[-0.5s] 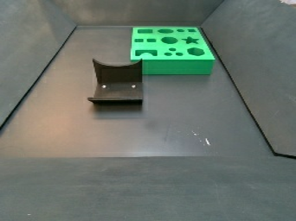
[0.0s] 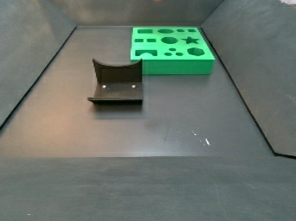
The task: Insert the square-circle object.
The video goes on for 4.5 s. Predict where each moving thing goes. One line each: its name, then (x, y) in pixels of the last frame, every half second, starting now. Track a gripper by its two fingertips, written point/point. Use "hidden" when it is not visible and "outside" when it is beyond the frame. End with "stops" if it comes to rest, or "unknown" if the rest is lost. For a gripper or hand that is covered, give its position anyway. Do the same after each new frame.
red square-circle peg: (158, 0) (169, 3) (179, 5) (182, 6) (185, 8) (190, 11) (190, 13) (188, 16) (188, 21) (188, 27)
robot gripper: outside outside (184, 1)/(179, 0) (184, 2)/(181, 0) (185, 4)/(185, 3) (190, 8)/(189, 5) (189, 11)/(189, 8) (187, 14)/(187, 12) (187, 20)/(187, 17) (187, 25)/(188, 22)

